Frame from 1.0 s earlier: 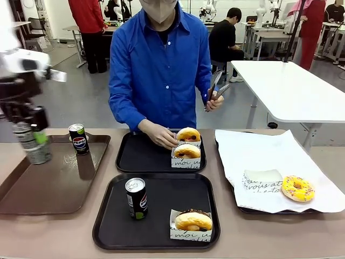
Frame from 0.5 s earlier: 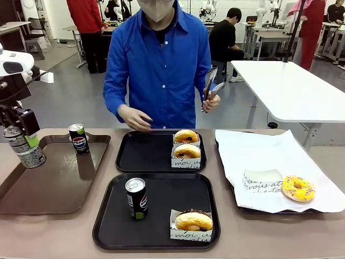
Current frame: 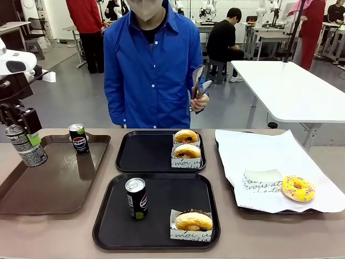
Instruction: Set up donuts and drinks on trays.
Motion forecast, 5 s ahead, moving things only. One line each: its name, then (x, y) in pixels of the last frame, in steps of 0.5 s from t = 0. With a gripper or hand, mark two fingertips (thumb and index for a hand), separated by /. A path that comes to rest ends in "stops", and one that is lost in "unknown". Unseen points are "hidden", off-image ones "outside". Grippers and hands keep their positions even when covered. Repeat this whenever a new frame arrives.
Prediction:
black Pepsi can: (26, 146) (68, 135) (109, 129) (97, 129) (44, 131) (32, 131) (32, 131) (49, 126) (89, 125) (100, 126) (111, 130)
metal tongs: (199, 89) (195, 88) (201, 89) (214, 90) (223, 93) (234, 102) (255, 124) (281, 150) (286, 164) (284, 162) (262, 126)
yellow sprinkled donut: (298, 189) (298, 189) (298, 189) (298, 189) (298, 189) (298, 189) (298, 189) (298, 189) (299, 191) (296, 185) (265, 137)
white paper box with lettering: (263, 181) (263, 181) (263, 181) (263, 181) (263, 181) (238, 147) (160, 119) (147, 108) (149, 107) (151, 107) (155, 106)
hand on the left: (125, 128)/(122, 133) outside (137, 121)/(133, 126) (178, 126)/(183, 126) (234, 166)/(244, 172) (221, 141)/(228, 151) (152, 110)/(152, 120) (140, 100)/(138, 110) (142, 98)/(140, 108) (144, 99)/(141, 108) (148, 98)/(147, 108)
hand on the right: (196, 91)/(196, 99) (192, 89)/(192, 97) (198, 91)/(198, 99) (211, 92)/(211, 100) (217, 93)/(220, 103) (230, 98)/(235, 110) (251, 115)/(251, 127) (276, 140)/(270, 150) (282, 155)/(275, 163) (281, 154)/(274, 160) (263, 122)/(257, 130)
robot's left gripper: (36, 144)/(23, 138) (70, 135)/(58, 130) (125, 128)/(113, 123) (113, 128)/(102, 123) (37, 127)/(26, 124) (40, 128)/(28, 125) (39, 128)/(28, 125) (49, 125)/(38, 122) (99, 122)/(87, 117) (108, 124)/(96, 120) (123, 128)/(111, 123)

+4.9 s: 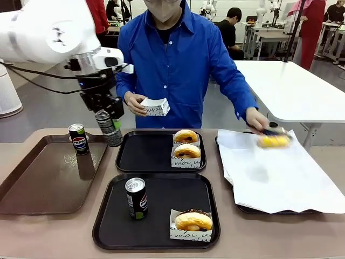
black Pepsi can: (109, 128) (116, 136) (123, 143) (126, 147) stops
metal tongs: (268, 130) (235, 111) (201, 92) (188, 84) (201, 92) (212, 98) (217, 101) (219, 101) (215, 100) (208, 99) (202, 99)
yellow sprinkled donut: (274, 141) (228, 120) (183, 99) (163, 93) (162, 96) (169, 109) (182, 156) (188, 184) stops
white paper box with lettering: (155, 107) (159, 103) (162, 99) (163, 99) (162, 102) (171, 117) (183, 163) (189, 189) stops
hand on the left: (148, 98)/(146, 108) (150, 96)/(150, 104) (152, 93)/(154, 99) (153, 93)/(155, 98) (152, 95)/(154, 100) (157, 108)/(159, 116) (168, 150)/(170, 163) (172, 169)/(168, 185) outside outside outside
hand on the right: (268, 126)/(263, 133) (241, 107)/(233, 115) (214, 88)/(204, 96) (203, 81)/(193, 91) (204, 90)/(196, 98) (206, 96)/(199, 103) (211, 97)/(204, 104) (213, 97)/(206, 105) (208, 97)/(201, 105) (200, 96)/(194, 105) (193, 96)/(188, 105)
robot's left gripper: (117, 127)/(105, 123) (137, 128)/(125, 124) (135, 141)/(124, 137) (130, 145)/(114, 138) (130, 141)/(112, 133) (99, 142)/(81, 135) (79, 145)/(61, 138) (80, 146)/(61, 139) (72, 129)/(57, 133) (30, 110)/(25, 131) (0, 112)/(1, 136)

